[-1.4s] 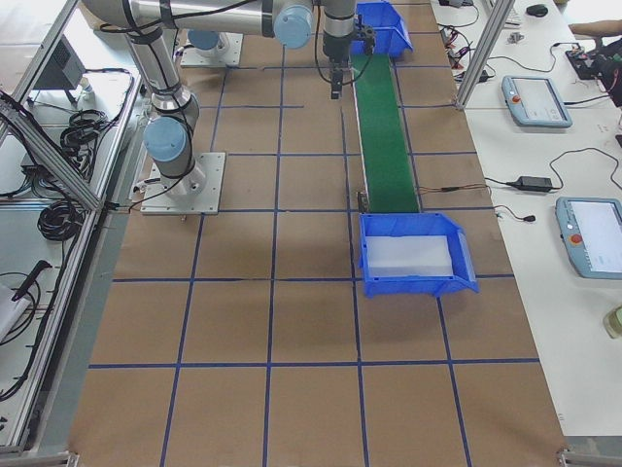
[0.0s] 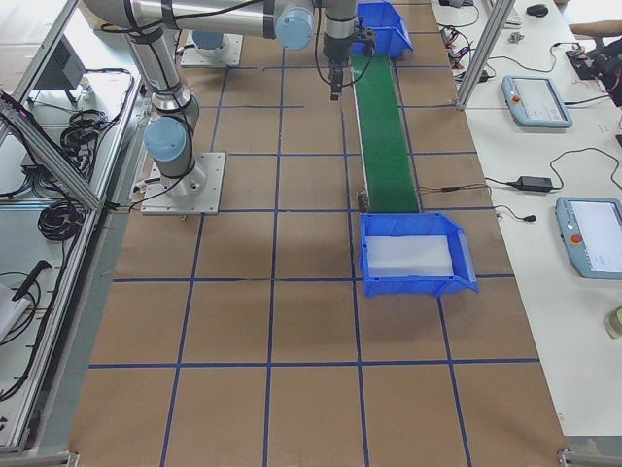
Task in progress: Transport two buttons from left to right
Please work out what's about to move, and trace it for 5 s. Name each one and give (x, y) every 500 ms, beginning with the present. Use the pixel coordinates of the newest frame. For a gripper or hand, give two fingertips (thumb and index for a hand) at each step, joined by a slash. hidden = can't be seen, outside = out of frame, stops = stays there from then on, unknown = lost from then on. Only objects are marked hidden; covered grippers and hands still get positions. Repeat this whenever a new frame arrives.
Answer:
robot's left gripper: outside outside/(377, 10) (381, 13)/(384, 23) (383, 22)/(386, 32) (383, 27)/(386, 37) (383, 34)/(385, 39) (387, 21)/(388, 25) outside (380, 19)/(381, 24) (377, 48)/(378, 53) (374, 57)/(376, 63)

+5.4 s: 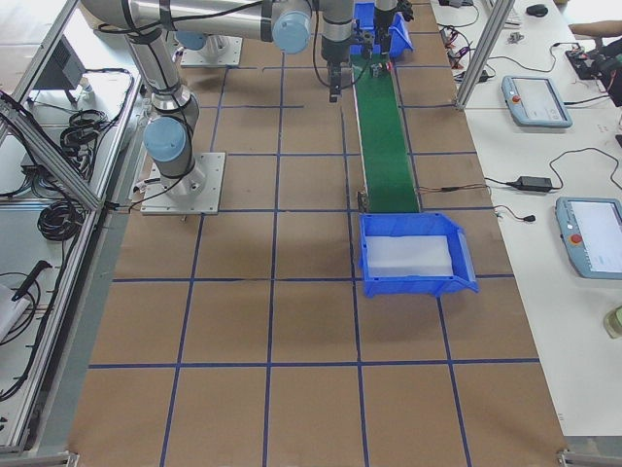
red push button: (380, 68) (381, 72) (382, 74) (382, 77) (382, 80) (382, 82) (383, 85) (383, 88) (384, 91) (385, 93) (385, 95)
robot's left gripper: (377, 46)/(382, 58) (387, 6)/(390, 19) (384, 5)/(385, 16) (380, 23)/(381, 30) (378, 28)/(379, 35) (378, 29)/(379, 37) (377, 32)/(378, 39) (378, 29)/(379, 34) (380, 22)/(381, 27) (380, 13)/(381, 18) (377, 2)/(378, 7)
robot's right gripper: (331, 82)/(333, 101) (331, 83)/(333, 102) (331, 83)/(333, 102) (331, 83)/(333, 102) (331, 82)/(333, 101) (331, 83)/(333, 102) (329, 86)/(330, 105) (329, 87)/(330, 106) (329, 87)/(330, 106) (331, 86)/(333, 105) (344, 89)/(346, 108)

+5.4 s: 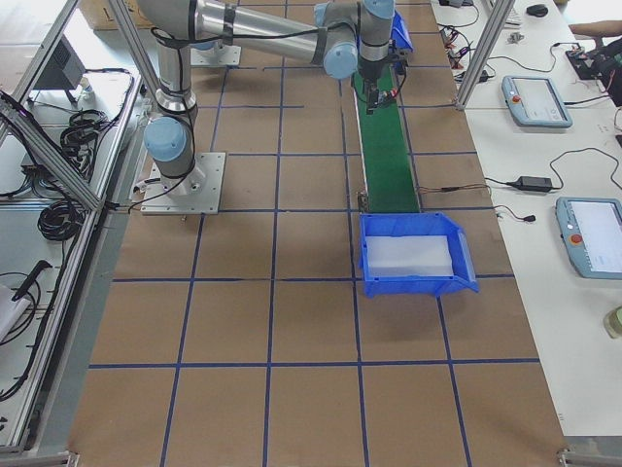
red push button: (386, 97) (386, 100) (387, 103) (387, 107) (388, 110) (389, 113) (390, 125) (392, 156) (394, 187) (396, 213) (398, 234)
robot's left gripper: (380, 3)/(381, 9) (383, 26)/(385, 32) (383, 44)/(384, 50) (382, 47)/(383, 53) (380, 48)/(381, 55) (378, 25)/(382, 39) outside/(378, 9) outside outside outside outside
robot's right gripper: (366, 94)/(369, 113) (377, 90)/(383, 108) (381, 92)/(387, 109) (384, 96)/(390, 113) (387, 99)/(393, 116) (388, 107)/(392, 116) (391, 116)/(394, 123) (398, 137)/(402, 144) (397, 174)/(402, 182) (389, 216)/(394, 225) (393, 237)/(398, 247)

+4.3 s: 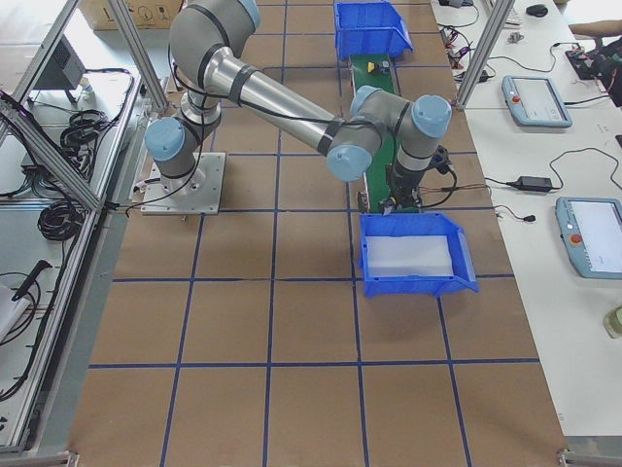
red push button: (395, 203) (397, 224) (399, 245) (402, 259) stops
yellow push button: (378, 67) (378, 69) (379, 72) (379, 74) (380, 77) (380, 80) (380, 82) (381, 85) (382, 87) (382, 89) hidden
robot's right gripper: (393, 199)/(398, 207) (388, 228)/(394, 237) (398, 246)/(404, 255) (402, 256)/(407, 265) (404, 256)/(410, 264) (404, 253)/(410, 262) (403, 254)/(409, 263) (399, 248)/(411, 267) (402, 241)/(417, 264) (409, 212)/(426, 234) (415, 164)/(432, 182)

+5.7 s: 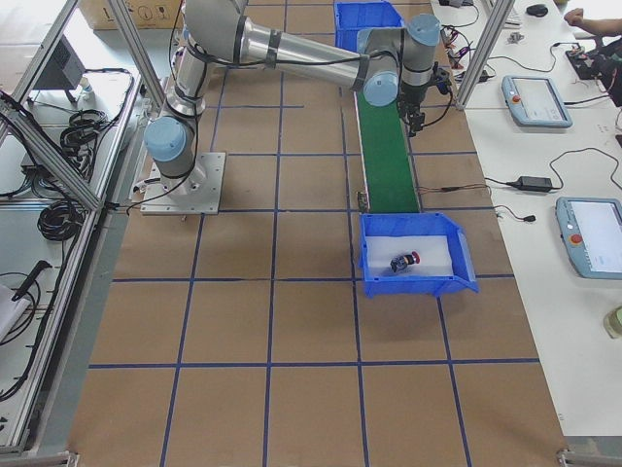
yellow push button: hidden (384, 99) (384, 100) (385, 103) (385, 105) (386, 109) (392, 125) (399, 148) (401, 187) (403, 226) (414, 242)
human hand: (569, 22)/(564, 17) (547, 17)/(538, 12) (538, 15)/(527, 11) (538, 15)/(527, 11) (538, 15)/(527, 11) (538, 15)/(528, 11) (541, 12)/(530, 7) (543, 9)/(532, 4) outside outside outside
robot's right gripper: (402, 117)/(411, 135) (390, 101)/(395, 119) (390, 93)/(395, 110) (391, 90)/(394, 106) (392, 92)/(395, 108) (392, 101)/(395, 111) (400, 112)/(403, 120) (407, 139)/(412, 148) (408, 176)/(415, 185) (411, 217)/(419, 228) (420, 235)/(429, 246)

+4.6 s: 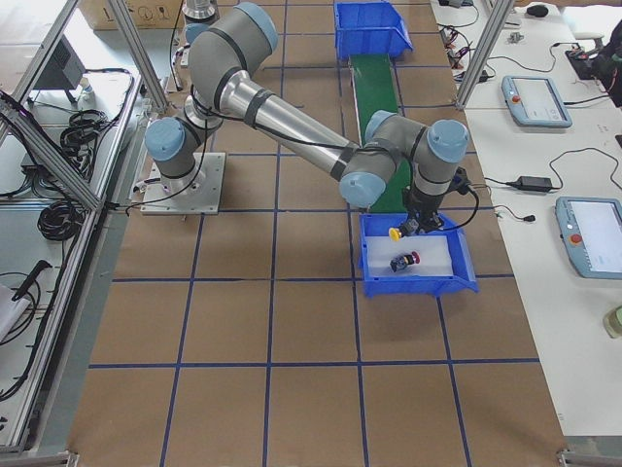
yellow push button: (403, 231) (416, 243) (424, 248) stops
human hand: outside outside outside (550, 8)/(545, 2) (546, 10)/(539, 5) (540, 13)/(531, 8) stops
robot's right gripper: (411, 220)/(420, 231) (422, 236)/(431, 247) (434, 236)/(442, 245) (436, 237)/(445, 246) (435, 241)/(444, 250) (435, 242)/(443, 252) (433, 241)/(444, 253) (432, 232)/(450, 253) (438, 222)/(460, 244) (444, 192)/(467, 211) (438, 140)/(454, 159)

